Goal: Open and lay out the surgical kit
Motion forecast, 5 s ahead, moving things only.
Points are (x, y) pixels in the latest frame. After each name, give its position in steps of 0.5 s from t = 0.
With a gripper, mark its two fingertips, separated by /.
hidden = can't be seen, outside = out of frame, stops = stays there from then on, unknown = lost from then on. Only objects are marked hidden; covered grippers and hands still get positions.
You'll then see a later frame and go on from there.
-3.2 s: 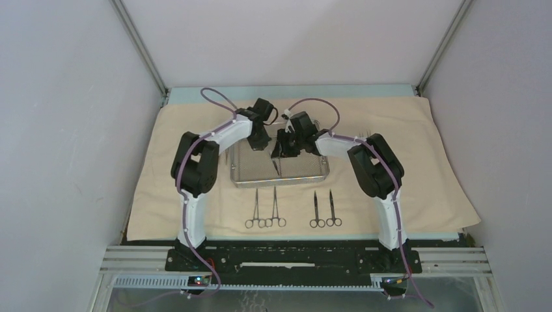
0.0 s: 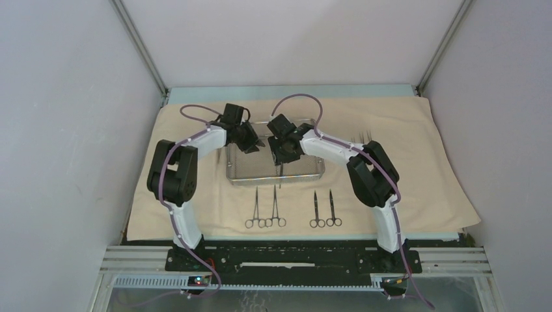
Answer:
slim dark scalpel handle: (281, 175) (283, 170) (285, 165) (284, 164) (284, 164) (284, 163) (284, 162) stops
robot's right gripper: (278, 164)/(287, 162) (280, 165)/(280, 164) (282, 158)/(282, 158) (284, 158)/(291, 157) (284, 158)/(285, 158) (286, 150)/(286, 150) (282, 154)/(294, 153) (286, 157)/(291, 156) (288, 156)/(288, 156) (287, 155)/(287, 155) (284, 152)/(284, 152)

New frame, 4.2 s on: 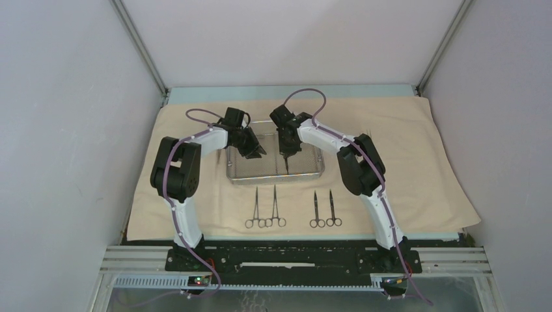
slim dark scalpel handle: (285, 159) (283, 159) (281, 159) (280, 159) (279, 159) (278, 159) (278, 159) (276, 160) (274, 161) stops
robot's left gripper: (261, 156)/(265, 153) (263, 155)/(266, 153) (268, 153)/(272, 151) (271, 155)/(274, 152) (271, 156)/(275, 154) (269, 158)/(273, 156) (265, 161)/(269, 158) (269, 162)/(274, 160) (271, 159)/(276, 157) (269, 158)/(274, 157) (269, 158)/(270, 158)
robot's right gripper: (288, 156)/(288, 156) (286, 152)/(286, 152) (282, 151)/(282, 151) (279, 152)/(279, 152) (280, 152)/(280, 152) (273, 151)/(278, 151) (277, 152)/(277, 152) (277, 152)/(277, 152) (273, 152)/(273, 152) stops

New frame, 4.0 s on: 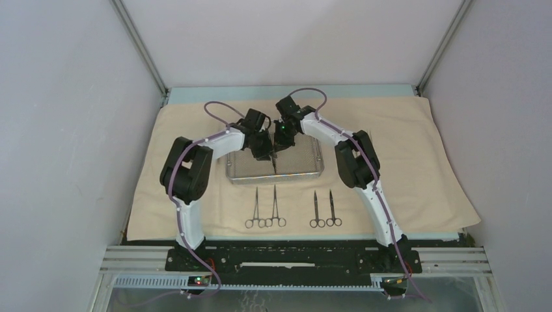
robot's left gripper: (271, 159)/(276, 157) (269, 158)/(274, 157) (269, 158)/(270, 158) (269, 158)/(269, 158) (269, 157)/(269, 157) (269, 155)/(269, 155) (269, 155)/(269, 155) (274, 155)/(274, 155) (275, 155)/(275, 155) (265, 156)/(265, 156) (268, 154)/(268, 154)

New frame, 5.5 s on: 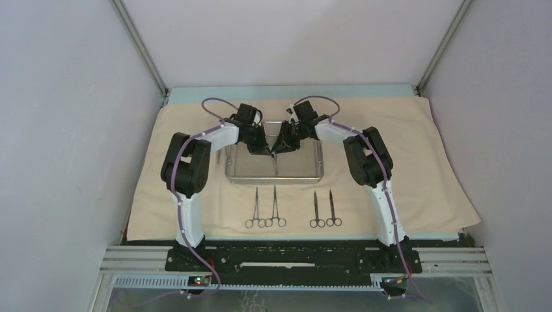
slim dark scalpel handle: (274, 159) (273, 160) (273, 161) (272, 162) (266, 164) (259, 166) (261, 166) (263, 166) (264, 161) (265, 157) (267, 156)
robot's left gripper: (271, 153)/(271, 153) (268, 149)/(268, 149) (259, 155)/(259, 155) (261, 154)/(261, 154) (263, 153)/(265, 152) (263, 154)/(265, 152) (254, 160)/(259, 157) (258, 166)/(262, 163) (265, 164)/(268, 161) (266, 161)/(270, 159) (268, 159)/(271, 157)
robot's right gripper: (272, 151)/(274, 152) (272, 156)/(278, 155) (272, 157)/(274, 156) (271, 158)/(271, 158) (266, 160)/(266, 160) (263, 163)/(263, 163) (268, 161)/(269, 161) (266, 155)/(271, 158) (261, 151)/(268, 156) stops

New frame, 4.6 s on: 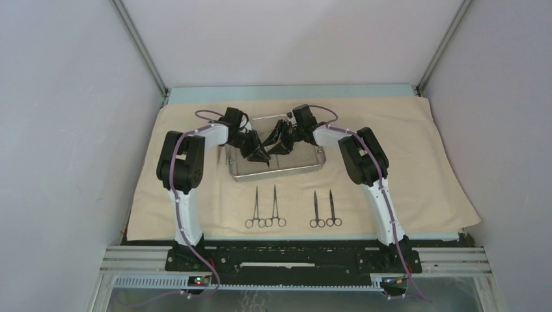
robot's left gripper: (267, 161)/(270, 158) (268, 159)/(271, 157) (269, 149)/(271, 147) (263, 154)/(266, 151) (262, 153)/(265, 151) (262, 152)/(265, 151) (258, 149)/(260, 148) (259, 147)/(260, 146) (244, 151)/(244, 151) (247, 166)/(247, 166) (248, 167)/(248, 167)

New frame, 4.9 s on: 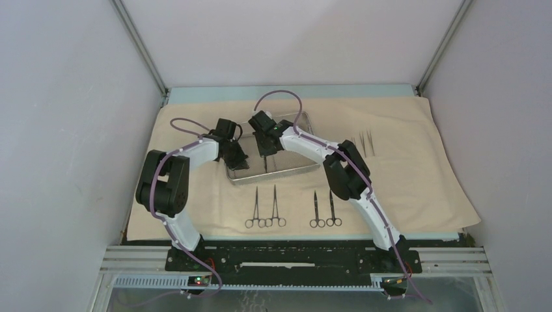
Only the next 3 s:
robot's right gripper: (268, 155)/(268, 155) (276, 152)/(276, 152) (275, 153)/(281, 152) (274, 153)/(280, 152) (270, 150)/(277, 149) (274, 155)/(274, 155) (278, 150)/(278, 150)

